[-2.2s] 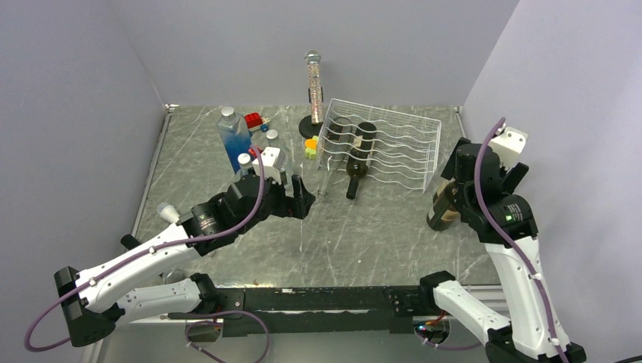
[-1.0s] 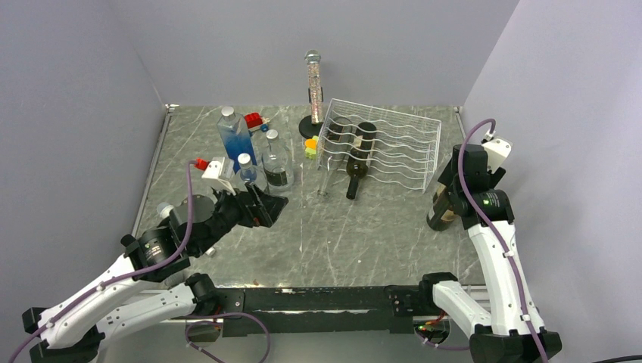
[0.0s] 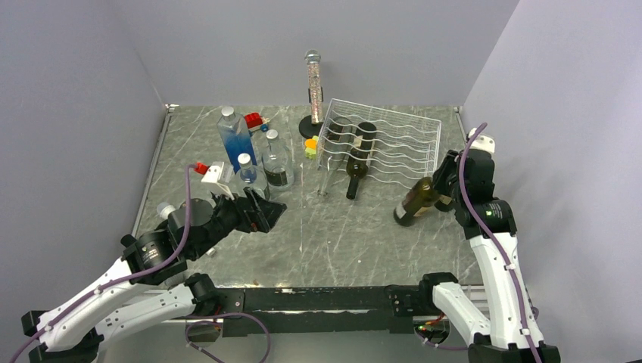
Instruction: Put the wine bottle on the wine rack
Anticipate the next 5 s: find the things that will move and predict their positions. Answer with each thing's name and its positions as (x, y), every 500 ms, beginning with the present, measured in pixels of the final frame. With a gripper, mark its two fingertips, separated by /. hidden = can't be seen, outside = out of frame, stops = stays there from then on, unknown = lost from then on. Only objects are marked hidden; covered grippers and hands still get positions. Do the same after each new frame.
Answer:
wine bottle with brown label and silver neck: (419, 199) (388, 205) (361, 210) (329, 216) (313, 219) (312, 220) (296, 217) (296, 218) (299, 230) (298, 234) (295, 243)
robot's left gripper: (260, 201)/(285, 205) (264, 201)/(289, 206) (287, 204)/(307, 217) (297, 213)/(318, 225) (296, 217)/(317, 230) (305, 222)/(318, 232) (290, 219)/(309, 231) (271, 212)/(288, 233) (278, 221)/(289, 246) (282, 223)/(287, 250) (280, 228)/(281, 257)
robot's right gripper: (438, 174)/(447, 177) (414, 178)/(422, 178) (387, 181)/(393, 180) (353, 179)/(358, 178) (335, 173)/(338, 171) (327, 173)/(330, 171) (323, 175)/(335, 166) (328, 162)/(347, 154) (329, 199)/(348, 192) (327, 223)/(341, 209) (317, 260)/(324, 237)

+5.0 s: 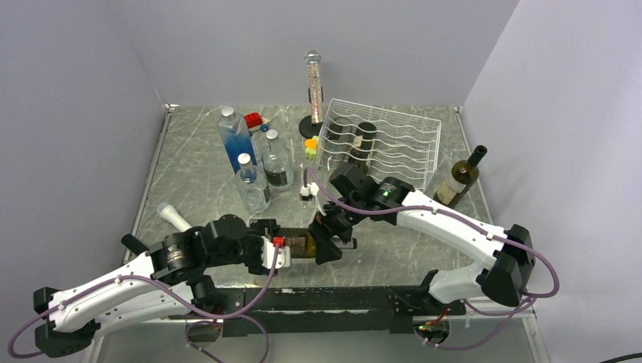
wine bottle with brown label and silver neck: (295, 244) (292, 249) (294, 244) (297, 235) (300, 227) (324, 202) (353, 190) (377, 194) (387, 199) (396, 196) (399, 185)
robot's left gripper: (280, 228)/(280, 257) (275, 233)/(275, 262) (273, 231)/(273, 260) (273, 216)/(278, 250) (270, 209)/(279, 246) (280, 196)/(299, 228) (268, 187)/(297, 203) (256, 185)/(285, 200) (260, 186)/(289, 201) (262, 187)/(291, 202) (270, 185)/(298, 202)
robot's right gripper: (317, 261)/(324, 239) (321, 269)/(322, 258) (319, 266)/(321, 257) (321, 261)/(324, 252) (333, 255)/(338, 247) (356, 230)/(363, 223) (381, 232)/(390, 228) (387, 230)/(396, 227) (391, 232)/(401, 232) (393, 225)/(402, 227) (390, 215)/(398, 218)

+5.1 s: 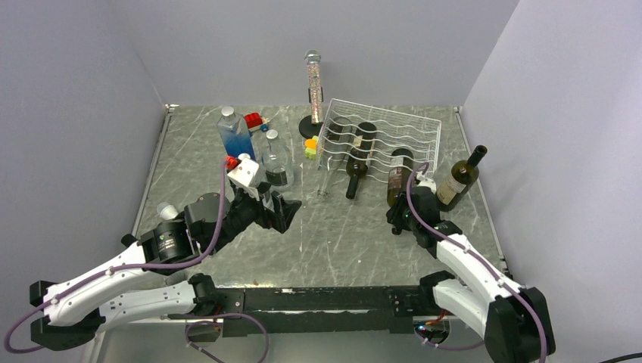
wine bottle with brown label and silver neck: (399, 183) (392, 169) (388, 158) (389, 153) stops
green wine bottle with cream label: (458, 181) (458, 181) (458, 181) (458, 181) (458, 181) (458, 181) (458, 181) (458, 181) (458, 181) (458, 184) (444, 172)
robot's left gripper: (271, 185)/(300, 201) (275, 186)/(303, 203) (281, 191)/(308, 209) (283, 192)/(311, 209) (282, 192)/(310, 209) (279, 192)/(307, 208) (281, 193)/(308, 209) (275, 191)/(304, 203) (267, 190)/(297, 199) (268, 191)/(298, 200) (275, 196)/(304, 208)
robot's right gripper: (389, 213)/(397, 215) (382, 198)/(390, 200) (376, 186)/(384, 188) (377, 182)/(385, 185) (375, 175)/(399, 184) (398, 161)/(426, 170) (453, 112)/(485, 130) (477, 144)/(500, 161) (474, 152)/(493, 164) (474, 161)/(480, 164) (448, 147)/(458, 149)

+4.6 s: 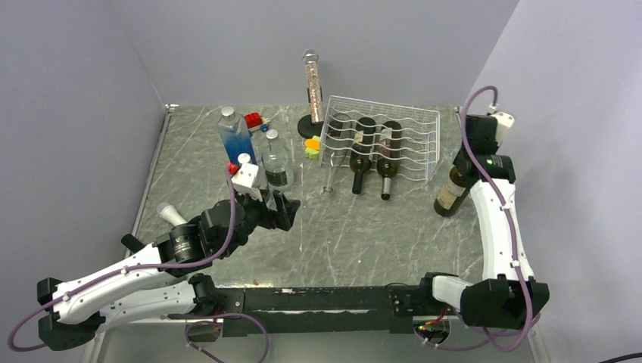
green wine bottle with cream label: (457, 185) (440, 171) (407, 172) (345, 205) (324, 220) (315, 227) (313, 229) (312, 233) (314, 237) (305, 237) (300, 233)
robot's left gripper: (269, 191)/(299, 201) (273, 195)/(302, 205) (278, 196)/(305, 206) (303, 204)/(325, 223) (304, 219)/(324, 240) (310, 225)/(326, 249) (313, 227)/(326, 248) (302, 226)/(312, 252) (295, 227)/(299, 256) (289, 220)/(290, 250) (281, 213)/(282, 242)
robot's right gripper: (468, 161)/(476, 165) (447, 143)/(457, 145) (422, 147)/(431, 147) (362, 175)/(369, 174) (346, 184)/(352, 183) (342, 186)/(346, 184) (342, 188)/(346, 186) (345, 189)/(363, 180) (353, 201)/(370, 186) (331, 243)/(341, 223) (319, 253)/(329, 233)

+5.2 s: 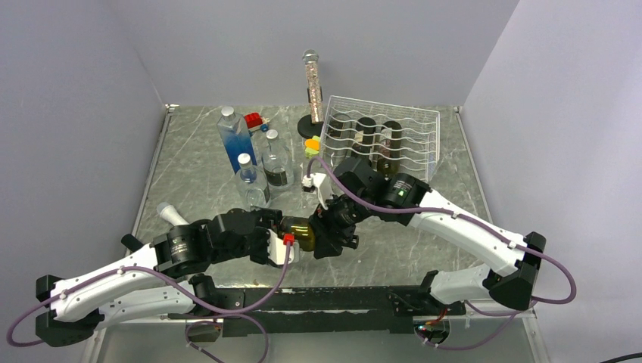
green wine bottle with cream label: (299, 233) (295, 235) (292, 235) (294, 231) (303, 209) (374, 182) (393, 189) (405, 197) (411, 197) (414, 194) (415, 188)
robot's left gripper: (279, 212)/(280, 241) (272, 213)/(273, 242) (270, 214)/(270, 242) (273, 206)/(277, 239) (275, 198)/(285, 231) (278, 197)/(291, 231) (285, 203)/(295, 237) (284, 203)/(295, 238) (283, 205)/(294, 240) (294, 213)/(302, 250) (298, 219)/(306, 256)
robot's right gripper: (315, 256)/(324, 236) (317, 255)/(320, 247) (314, 254)/(318, 246) (315, 251)/(320, 243) (340, 233)/(347, 226) (389, 218)/(399, 217) (399, 228)/(409, 228) (404, 231)/(414, 232) (406, 231)/(415, 234) (406, 224)/(415, 227) (405, 216)/(414, 219)

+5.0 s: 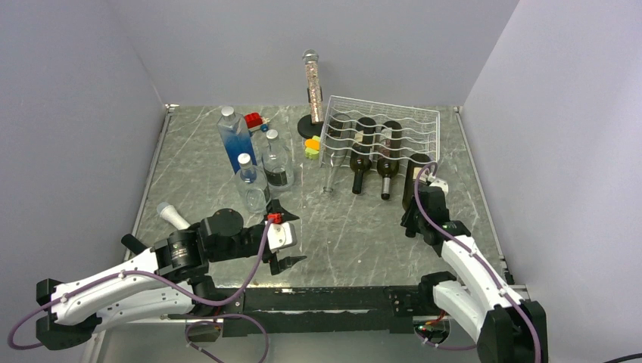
green wine bottle with cream label: (415, 188) (418, 171) (418, 161) (417, 152) stops
robot's left gripper: (299, 219)/(306, 256) (299, 217)/(307, 254) (299, 216)/(307, 253) (301, 216)/(309, 253) (302, 217)/(310, 254) (300, 215)/(309, 251) (291, 203)/(315, 226) (248, 176)/(281, 188) (212, 169)/(248, 174) (195, 175)/(230, 180) (199, 178)/(233, 183)
robot's right gripper: (405, 217)/(414, 220) (410, 204)/(419, 206) (412, 190)/(421, 192) (412, 182)/(421, 183) (412, 174)/(426, 176) (418, 162)/(440, 166) (372, 153)/(390, 150) (308, 180)/(323, 168) (263, 182)/(282, 169) (232, 173)/(252, 161) (242, 173)/(251, 167)

